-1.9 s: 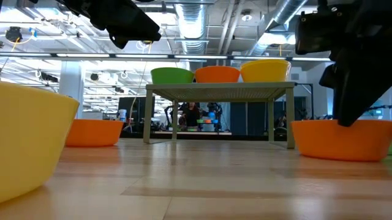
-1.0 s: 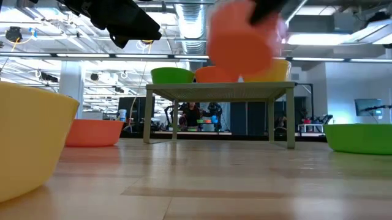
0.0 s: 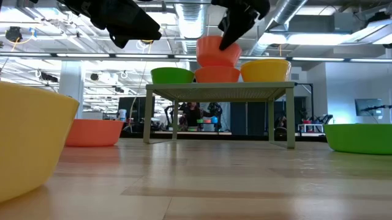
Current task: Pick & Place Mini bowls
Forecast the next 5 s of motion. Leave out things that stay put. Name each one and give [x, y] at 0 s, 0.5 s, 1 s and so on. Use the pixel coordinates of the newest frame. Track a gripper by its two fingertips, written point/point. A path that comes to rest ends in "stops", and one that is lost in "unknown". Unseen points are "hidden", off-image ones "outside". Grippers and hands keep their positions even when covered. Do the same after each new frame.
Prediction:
orange bowl: [219, 52] [219, 66] [219, 73] [219, 74] [219, 74] [219, 74] [219, 74] [219, 74] [219, 74] hidden hidden
green bowl: [364, 139] [364, 139] [364, 139] [364, 139] [364, 139] [364, 139] [363, 137] [360, 132] [329, 115] [253, 78] [214, 59]
robot's left gripper: [159, 36]/[157, 30] [159, 36]/[157, 29] [159, 36]/[157, 30] [155, 32]/[152, 23] [151, 22]/[147, 10] [155, 16]/[151, 3] [156, 14]/[151, 1] [156, 13]/[152, 0] outside outside [160, 11]/outside
robot's right gripper: [221, 50]/[221, 50] [222, 65]/[222, 65] [223, 58]/[220, 59] outside [309, 26]/[302, 34] [362, 95]/[356, 99] [367, 127]/[362, 127] [367, 137]/[366, 137] [347, 85]/[347, 86] [266, 28]/[266, 29] [211, 17]/[210, 17]

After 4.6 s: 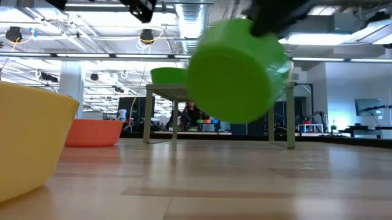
green bowl: [238, 71] [208, 56] [178, 42] [163, 51] [150, 41] [153, 29] [163, 43] [171, 60] [174, 65] [175, 72] [175, 75]
robot's left gripper: outside [159, 13]/[146, 1] [154, 20]/[140, 8] [146, 21]/[145, 20] [133, 7]/[133, 7] outside [162, 51]/[162, 51] [170, 50]/[170, 50] [175, 61]/[175, 61] [177, 59]/[176, 59] [174, 23]/[171, 19]
robot's right gripper: [254, 31]/[253, 32] [206, 20]/[206, 20] [193, 4]/[192, 4] [186, 5]/[182, 14] outside outside [277, 56]/[273, 63] [277, 56]/[272, 63] [277, 56]/[272, 63] [276, 55]/[271, 62] [249, 41]/[247, 48]

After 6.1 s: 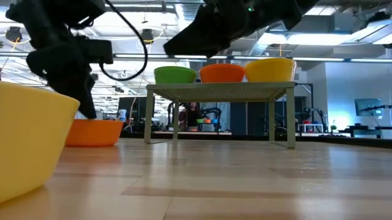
orange bowl: [91, 133] [91, 133] [104, 86] [123, 68] [130, 38] [153, 40] [176, 46] [193, 51] [207, 55] [221, 59] [223, 68]
robot's left gripper: [93, 118]/[91, 117] [85, 126]/[84, 127] [83, 71]/[82, 71] [96, 52]/[96, 52] [98, 10]/[98, 9] [128, 6]/[126, 5] [158, 13]/[147, 4] outside outside [131, 3]/outside [131, 2]/outside
robot's right gripper: [165, 48]/[166, 51] [160, 52]/[161, 54] [156, 37]/[156, 42] [152, 13]/[150, 22] [162, 16]/[154, 23] [167, 23]/[163, 26] [180, 49]/[180, 49] [214, 6]/[214, 6] [220, 40]/[220, 40] [220, 57]/[220, 57] [221, 59]/[220, 60]

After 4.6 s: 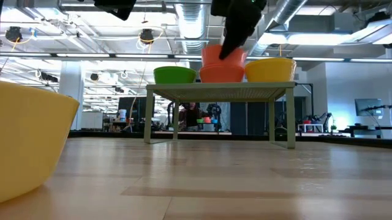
orange bowl: [224, 59] [222, 70] stops
robot's left gripper: [131, 2]/outside [131, 2]/outside [131, 3]/outside [108, 13]/[93, 0] [94, 10]/outside [86, 18]/outside [89, 15]/outside [92, 10]/outside [93, 5]/outside [94, 3]/outside [95, 0]/outside
robot's right gripper: [221, 59]/[221, 59] [221, 59]/[220, 60] [216, 24]/[215, 28] [279, 10]/[273, 17] [380, 31]/[366, 43] outside outside outside outside outside [311, 18]/[311, 18]

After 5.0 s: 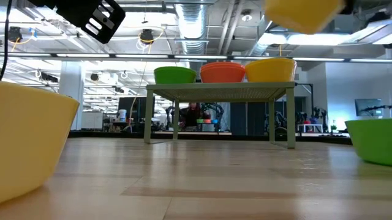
yellow bowl: [304, 5] [290, 32] [277, 59] [272, 66] stops
robot's left gripper: [95, 0]/outside outside outside outside outside outside outside [49, 46]/[28, 29] outside outside outside
robot's right gripper: [311, 18]/[311, 18] [294, 44]/[294, 44] [287, 62]/[288, 63] [286, 65]/[288, 66] [273, 32]/[275, 35] outside [316, 13]/[307, 23] [315, 50]/[308, 59] [304, 50]/[298, 59] [288, 56]/[284, 64] [285, 58]/[281, 65]

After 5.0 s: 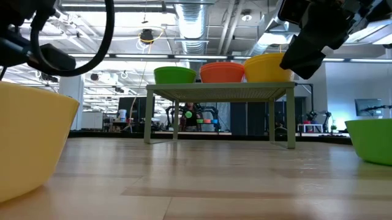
orange bowl: hidden hidden hidden [61, 56] [175, 21] [214, 32] [216, 48] [217, 57] [218, 66] [218, 68] [214, 70]
yellow bowl: [6, 141] [6, 141] [17, 141] [28, 142] stops
robot's left gripper: outside outside outside [88, 56]/[88, 56] [176, 1]/[176, 1] [197, 28]/[197, 28] [200, 46]/[200, 46] [198, 54]/[198, 54] [201, 56]/[202, 55] [202, 56]/[205, 53] [202, 62]/[204, 60]
robot's right gripper: [285, 58]/[281, 65] [285, 58]/[281, 65] [285, 58]/[281, 65] [285, 58]/[281, 65] [283, 55]/[279, 63] [285, 19]/[280, 28] [291, 4]/[284, 14] stops

